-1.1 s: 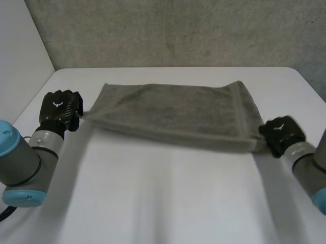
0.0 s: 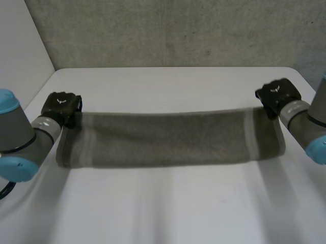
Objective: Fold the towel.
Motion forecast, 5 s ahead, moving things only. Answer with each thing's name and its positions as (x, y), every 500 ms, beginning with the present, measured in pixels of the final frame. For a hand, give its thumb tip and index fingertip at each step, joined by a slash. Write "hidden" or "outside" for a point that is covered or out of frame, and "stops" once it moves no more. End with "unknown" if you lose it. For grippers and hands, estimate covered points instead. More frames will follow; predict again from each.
gray towel: (171, 139) (171, 133) (170, 135) (170, 135) (170, 135) (170, 135) (175, 136) (188, 140) (167, 139) (165, 142) (168, 143)
left robot hand: (76, 117)/(80, 109) (74, 120)/(79, 98) (76, 135)/(82, 89) (87, 139)/(90, 90) (87, 140)/(90, 91) (87, 141)/(90, 91) (88, 136)/(91, 86) (90, 123)/(93, 69) (96, 117)/(101, 63) (108, 126)/(114, 75) (119, 138)/(126, 89)
right robot hand: (267, 110)/(258, 97) (261, 106)/(251, 80) (269, 133)/(258, 98) (285, 150)/(275, 125) (289, 145)/(279, 119) (264, 139)/(257, 117) (259, 126)/(251, 114) (234, 100)/(224, 87) (136, 131)/(123, 113) (170, 150)/(156, 127) (223, 160)/(215, 144)

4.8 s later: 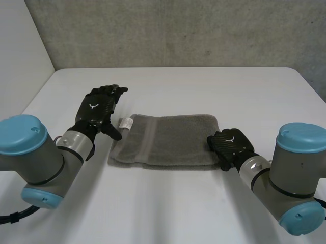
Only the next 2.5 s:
gray towel: (165, 142) (173, 144) (181, 145) (188, 151) (186, 157) (186, 157)
left robot hand: (120, 138)/(127, 89) (118, 139)/(125, 89) (117, 139)/(123, 88) (123, 112)/(129, 53) (137, 116)/(140, 58) (153, 134)/(160, 80)
right robot hand: (220, 161)/(210, 145) (228, 158)/(222, 144) (237, 155)/(233, 142) (172, 152)/(162, 136) (200, 154)/(173, 110) (207, 139)/(188, 92)

